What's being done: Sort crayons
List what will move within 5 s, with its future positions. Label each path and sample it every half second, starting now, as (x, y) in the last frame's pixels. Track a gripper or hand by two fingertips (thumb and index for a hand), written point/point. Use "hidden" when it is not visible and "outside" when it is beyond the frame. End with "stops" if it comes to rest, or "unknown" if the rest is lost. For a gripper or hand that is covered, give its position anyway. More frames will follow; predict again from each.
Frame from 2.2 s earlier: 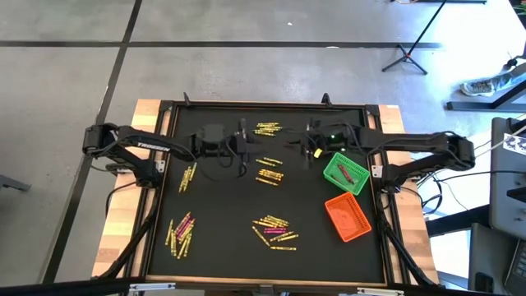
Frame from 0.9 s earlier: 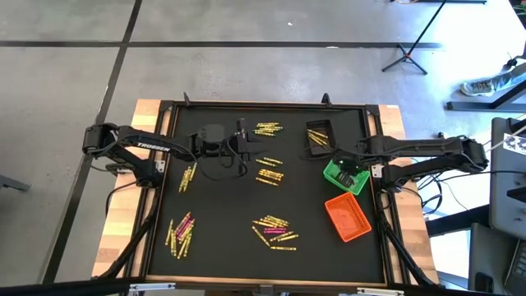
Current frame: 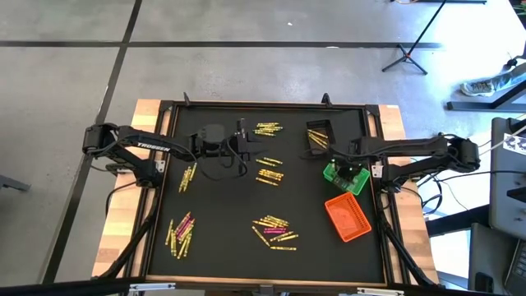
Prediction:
yellow crayon: (192, 171) (192, 171) (192, 171) (192, 171) (192, 171) (193, 172) (197, 172) (214, 166) (231, 161) (249, 154) (266, 146)
left gripper: (263, 141)/(263, 152) (255, 146)/(255, 158) (215, 156)/(218, 165) (202, 162)/(208, 168) (191, 166)/(200, 170) (192, 168)/(199, 171) (197, 168)/(201, 171) (215, 163)/(217, 166) (233, 157)/(234, 160) (249, 151)/(250, 154) (265, 146)/(265, 148)
right gripper: (340, 173)/(337, 182) (306, 146)/(305, 157) (288, 142)/(288, 154) (288, 144)/(287, 155) (288, 146)/(287, 156) (288, 146)/(287, 156) (287, 145)/(287, 156) (286, 145)/(285, 156) (285, 144)/(284, 155) (276, 143)/(275, 155) (266, 142)/(266, 154)

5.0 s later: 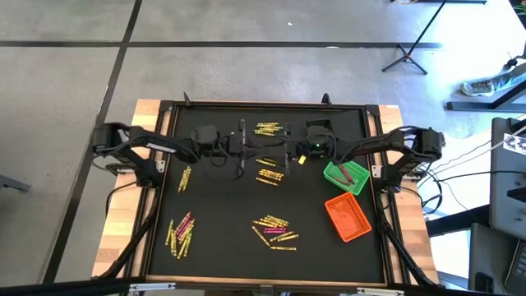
yellow crayon: (266, 146) (268, 148) (288, 146) (319, 142) (326, 144) (315, 139) hidden hidden hidden hidden hidden
left gripper: (265, 146)/(265, 148) (266, 144)/(266, 153) (262, 141)/(262, 153) (263, 141)/(263, 153) (263, 141)/(263, 153) (263, 141)/(263, 153) (258, 131)/(259, 142) (253, 120)/(255, 131) (251, 116)/(253, 127) (256, 130)/(257, 141) (261, 152)/(260, 164)
right gripper: (266, 142)/(266, 154) (267, 147)/(267, 150) (284, 146)/(284, 148) (319, 141)/(318, 145) (327, 143)/(325, 146) (316, 139)/(315, 142) (319, 135)/(317, 138) (322, 131)/(320, 134) (321, 131)/(320, 134) (330, 153)/(330, 156) (340, 194)/(341, 198)

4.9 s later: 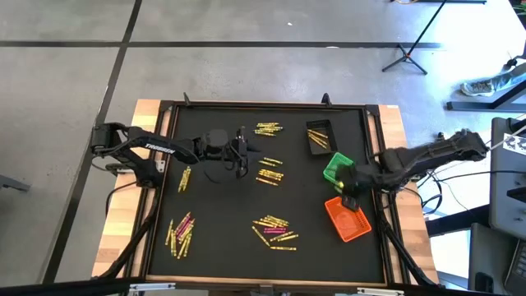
yellow crayon: (186, 182) (186, 182) (186, 182) (186, 182) (186, 182) (186, 182) (188, 182) (191, 180) (195, 178) (217, 167) (242, 157)
left gripper: (261, 150)/(260, 161) (262, 164)/(261, 174) (262, 164)/(261, 174) (239, 167)/(239, 178) (216, 171)/(218, 180) (196, 175)/(203, 181) (188, 177)/(194, 180) (190, 177)/(195, 179) (194, 176)/(198, 177) (217, 166)/(219, 168) (243, 154)/(243, 158)
right gripper: (339, 191)/(339, 194) (344, 209)/(346, 212) (343, 207)/(348, 215) (331, 182)/(332, 190) (318, 159)/(315, 169) (299, 146)/(298, 157) (292, 141)/(292, 153) stops

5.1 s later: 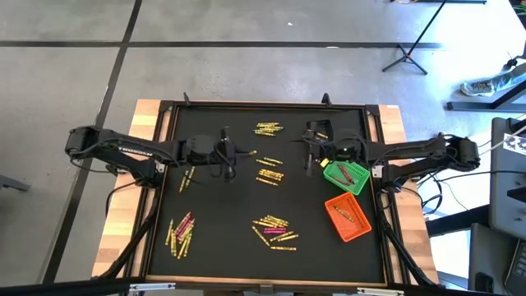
yellow crayon: (247, 155) (261, 155) (264, 157) (272, 155) (299, 148) hidden (316, 140) (317, 141) hidden hidden hidden
left gripper: (248, 152)/(248, 155) (263, 154)/(263, 156) (265, 156)/(265, 159) (264, 154)/(264, 161) (260, 150)/(261, 163) (260, 150)/(261, 163) (261, 151)/(261, 163) (254, 156)/(255, 168) (229, 166)/(233, 175) (200, 172)/(208, 178) (189, 173)/(197, 177)
right gripper: (290, 141)/(289, 155) (279, 145)/(279, 159) (269, 153)/(271, 163) (274, 153)/(275, 156) (302, 144)/(302, 147) (314, 139)/(312, 142) (317, 137)/(314, 142) (308, 133)/(303, 142) (291, 127)/(288, 138) stops
gloved human hand: outside outside outside (2, 117)/(4, 110) (16, 36)/(22, 31) outside outside outside outside outside outside

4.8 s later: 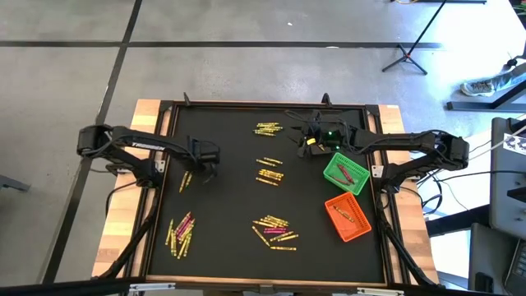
yellow crayon: (190, 177) (190, 177) hidden hidden hidden (258, 155) (264, 156) (266, 158) (283, 168) (307, 185) hidden
yellow crayon: (182, 183) (182, 183) (186, 183) (189, 184) (195, 186) (206, 193) (211, 196) stops
left gripper: (190, 173)/(198, 178) (187, 173)/(195, 177) (200, 172)/(206, 175) (213, 170)/(217, 173) (229, 166)/(231, 169) (254, 155)/(254, 158) (263, 154)/(263, 157) (264, 155)/(264, 158) (262, 155)/(261, 164) (258, 158)/(257, 169) (256, 160)/(254, 171)
right gripper: (291, 127)/(288, 138) (291, 127)/(288, 138) (289, 130)/(287, 142) (286, 132)/(285, 145) (282, 136)/(282, 150) (272, 148)/(274, 162) (264, 155)/(265, 166) (262, 158)/(263, 162) (280, 167)/(281, 170) (307, 184)/(308, 187) (329, 201)/(330, 204)

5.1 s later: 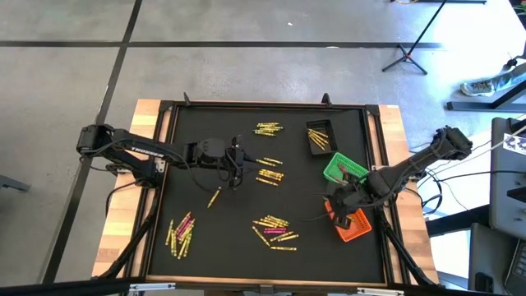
left gripper: (256, 160)/(254, 171) (258, 159)/(256, 170) (258, 159)/(256, 170) (258, 159)/(256, 170) (258, 153)/(257, 165) (258, 146)/(259, 158) (258, 139)/(260, 150) (244, 153)/(246, 163) (218, 175)/(224, 183) (210, 187)/(218, 192) (210, 192)/(218, 196)
right gripper: (332, 205)/(334, 208) (340, 208)/(342, 211) (343, 208)/(344, 211) (342, 206)/(344, 209) (341, 206)/(343, 209) (340, 206)/(342, 209) (339, 206)/(341, 209) (338, 197)/(342, 206) (325, 172)/(325, 183) (307, 146)/(303, 157) (301, 142)/(297, 154)

